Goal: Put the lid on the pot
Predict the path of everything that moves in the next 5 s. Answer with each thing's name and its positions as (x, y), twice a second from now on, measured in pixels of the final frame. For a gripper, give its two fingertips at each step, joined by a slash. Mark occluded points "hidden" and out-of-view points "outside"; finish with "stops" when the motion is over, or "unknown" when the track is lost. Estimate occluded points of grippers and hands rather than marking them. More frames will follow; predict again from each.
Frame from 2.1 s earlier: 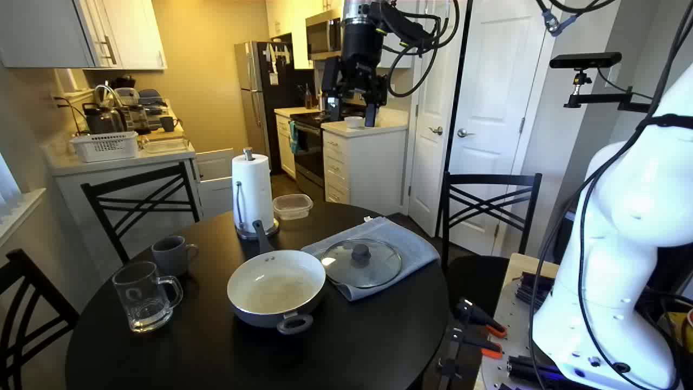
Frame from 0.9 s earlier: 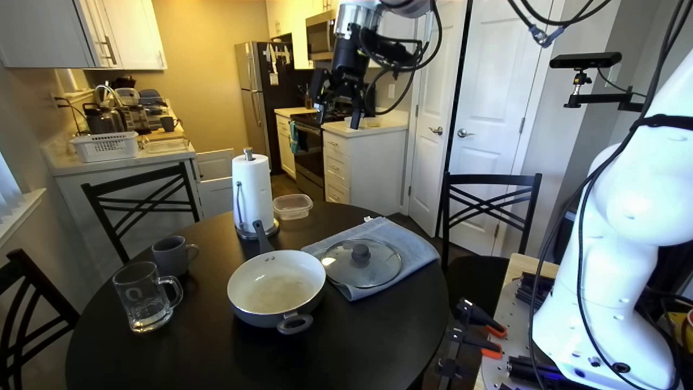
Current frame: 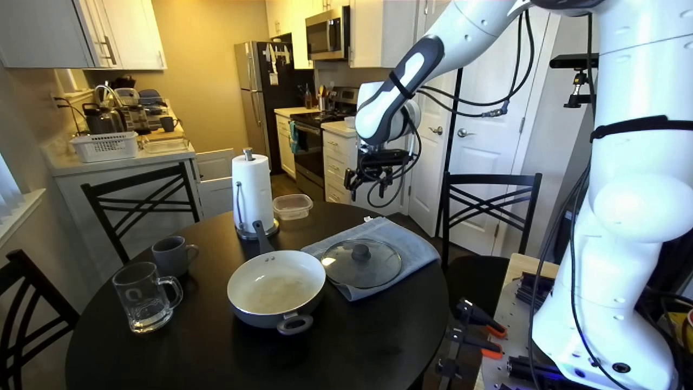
gripper: (380, 196)/(355, 199) (378, 218)/(353, 222) (376, 218)/(352, 223) (379, 233)/(355, 239) (373, 242)/(350, 247) (372, 250)/(349, 256) (369, 251)/(346, 257) (369, 252)/(351, 257) (368, 251)/(354, 256) stops

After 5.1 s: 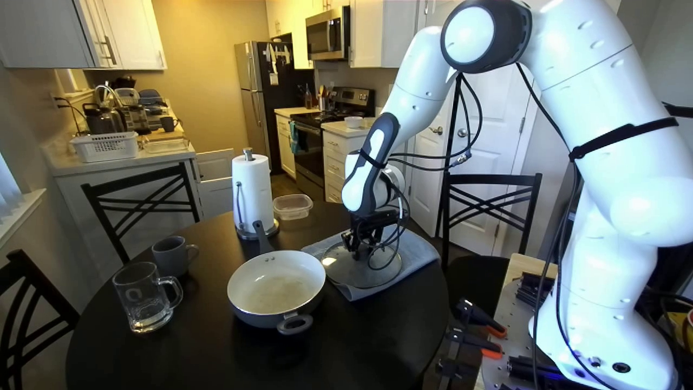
glass lid with gray knob: (362, 262) (361, 262) (361, 262) (361, 262) (361, 262) (361, 262) (361, 262) (362, 262) (362, 261) (360, 255) (357, 249)
gripper: (370, 254)/(357, 259) (370, 254)/(357, 259) (370, 243)/(356, 247) (373, 230)/(357, 234) (380, 237)/(356, 243) (380, 245)/(357, 251) (375, 248)/(352, 254) (368, 252)/(354, 255) (369, 251)/(354, 254) (373, 240)/(358, 243) (372, 231)/(357, 234)

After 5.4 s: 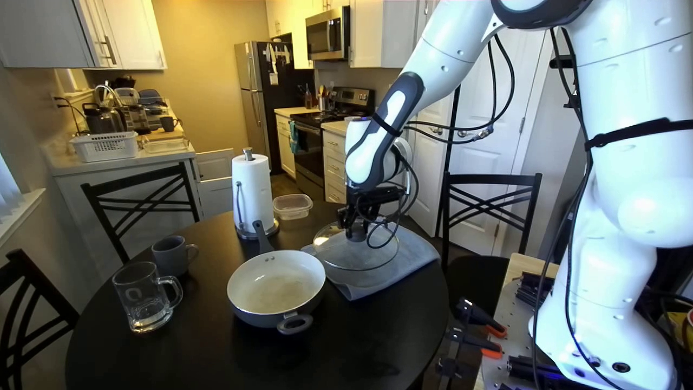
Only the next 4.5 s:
glass lid with gray knob: (355, 244) (331, 251) (303, 262) (283, 273) (274, 279) stops
gripper: (365, 233)/(350, 237) (339, 237)/(323, 244) (309, 249)/(292, 256) (292, 256)/(275, 264) (283, 261)/(266, 270) (281, 260)/(263, 269) (281, 259)/(263, 267) (281, 263)/(263, 271) (280, 260)/(254, 271) (279, 253)/(248, 266)

